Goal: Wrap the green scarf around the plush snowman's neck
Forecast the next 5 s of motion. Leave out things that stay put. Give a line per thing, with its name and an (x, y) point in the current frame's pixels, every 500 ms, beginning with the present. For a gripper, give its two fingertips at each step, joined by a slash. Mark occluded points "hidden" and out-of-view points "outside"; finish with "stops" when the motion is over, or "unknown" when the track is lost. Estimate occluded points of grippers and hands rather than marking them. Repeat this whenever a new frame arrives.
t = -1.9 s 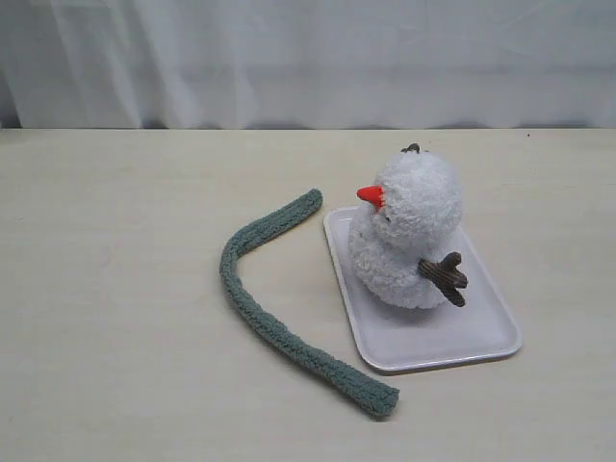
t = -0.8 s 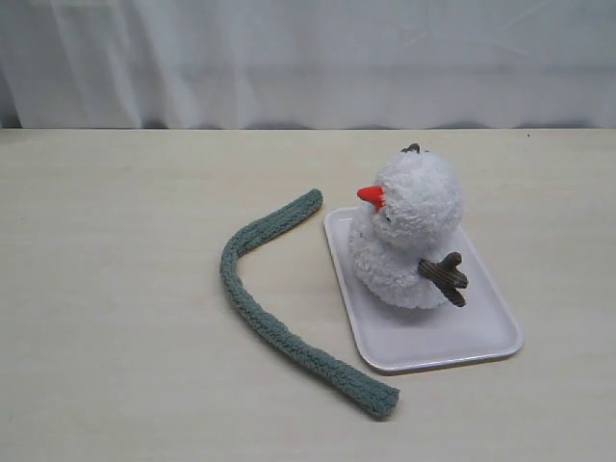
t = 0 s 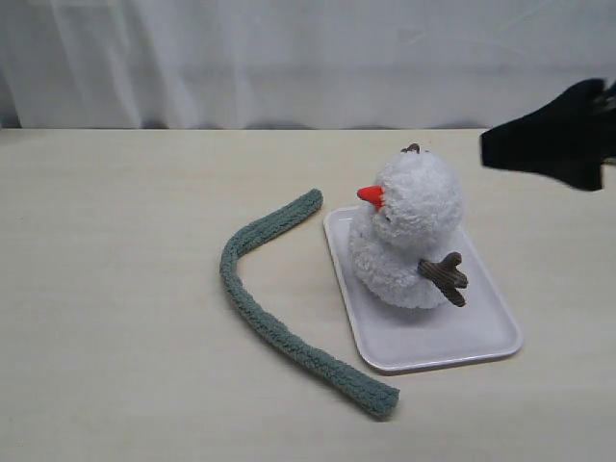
green scarf: (281, 308) (281, 308) (281, 308) (281, 308) (281, 308) (282, 306) (289, 294) (300, 259) (367, 194) (402, 203) (413, 212)
robot's right gripper: (492, 140)/(538, 135) (295, 292)/(341, 269) (274, 314)/(316, 293) (253, 294)/(295, 274) (212, 308)/(251, 285) (216, 313)/(253, 289) (238, 309)/(241, 307) (226, 193)/(230, 190) (342, 118)/(346, 116) (417, 147)/(421, 144) (441, 143)/(446, 141)

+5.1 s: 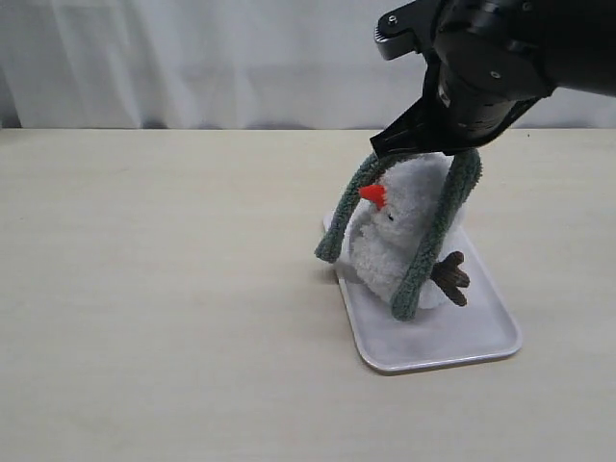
green scarf: (414, 214) (420, 212) (416, 223) (415, 223) (414, 223) (414, 223) (414, 223) (414, 223) (410, 222) (405, 220) (406, 224)
robot's right gripper: (447, 140)/(451, 138) (470, 154)/(475, 152) (456, 187)/(461, 186) (438, 197)/(481, 187) (446, 191)/(491, 169) (444, 301)/(467, 274) (409, 372)/(440, 358) (398, 339)/(442, 329) (391, 315)/(396, 314) (362, 296)/(366, 295) (338, 309)/(389, 299)

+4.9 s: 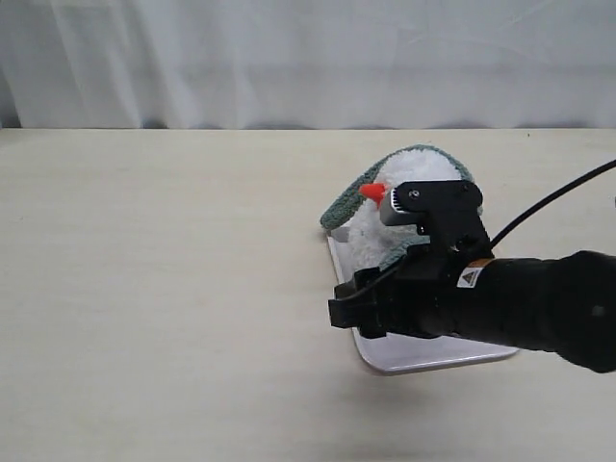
green scarf: (404, 221) (412, 233) (414, 233) (415, 236) (416, 236) (416, 235) (412, 241) (416, 237) stops
robot's right gripper: (338, 298)/(387, 290) (315, 302)/(363, 287) (467, 128)/(472, 128) (454, 189)/(458, 189) (453, 181)/(457, 181) (450, 145)/(454, 144) (439, 174)/(442, 174) (460, 133)/(480, 129) (426, 324)/(452, 313) (407, 329)/(442, 315) (395, 322)/(429, 312)

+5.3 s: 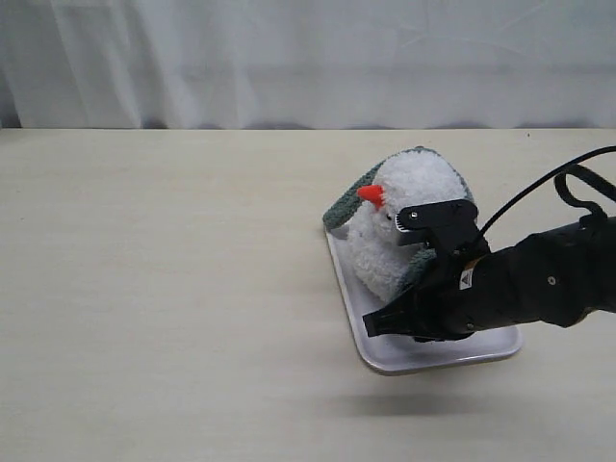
green scarf: (412, 235) (397, 225) (404, 231) (407, 234) (408, 235) (408, 234) (407, 232) (402, 229) (400, 229) (393, 228) (380, 227)
white plush snowman: (408, 231) (402, 229) (408, 230) (408, 230) (408, 230) (408, 228) (407, 227) (401, 224) (399, 224) (395, 223) (388, 222)
white rectangular tray: (421, 288) (421, 288) (421, 288) (421, 288) (421, 288) (419, 286) (417, 284) (411, 281) (410, 281) (402, 278) (388, 274)
robot's right gripper: (395, 320)/(414, 315) (361, 300)/(364, 298) (353, 330)/(386, 318) (403, 383)/(450, 359) (515, 295)/(571, 291) (508, 325)/(555, 328) (496, 302)/(507, 300) (465, 266)/(468, 263) (505, 263)/(513, 262) (492, 315)/(518, 321) (480, 269)/(487, 265)

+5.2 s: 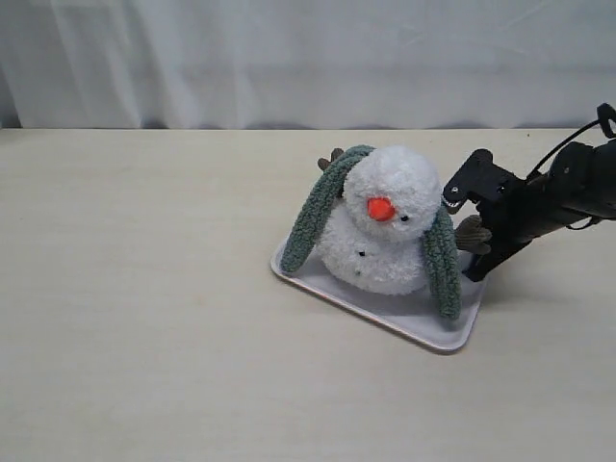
green scarf: (375, 226) (377, 224) (376, 224) (376, 224) (376, 224) (375, 232) (376, 231) (377, 238) stops
robot's right gripper: (473, 244)/(475, 242) (468, 226)/(481, 207) (502, 116)/(514, 112) (371, 97)/(374, 96) (366, 145)/(368, 143) (371, 169)/(373, 167) (349, 133)/(351, 131) (346, 172)/(349, 171) (345, 195)/(347, 193) (333, 146)/(348, 135) (322, 180)/(363, 165)

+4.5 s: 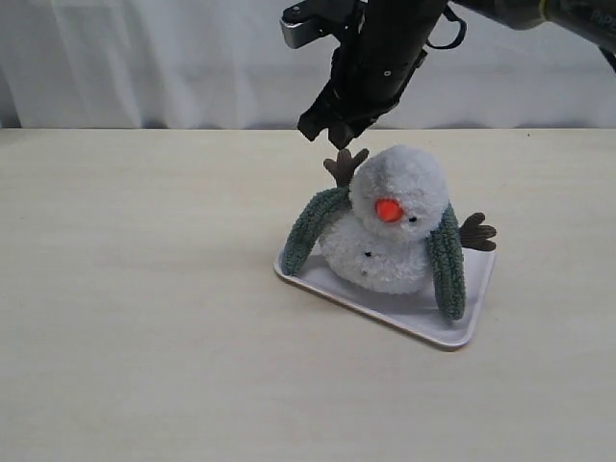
robot's right gripper: (333, 146)/(348, 135) (322, 180)/(363, 165) (318, 180)/(333, 172) (303, 163)/(329, 139) (287, 235)/(276, 191) (318, 234)/(305, 202) (323, 195)/(321, 191) (329, 221)/(326, 214) (317, 231)/(317, 181) (411, 243)/(460, 214) (408, 313)/(449, 292)

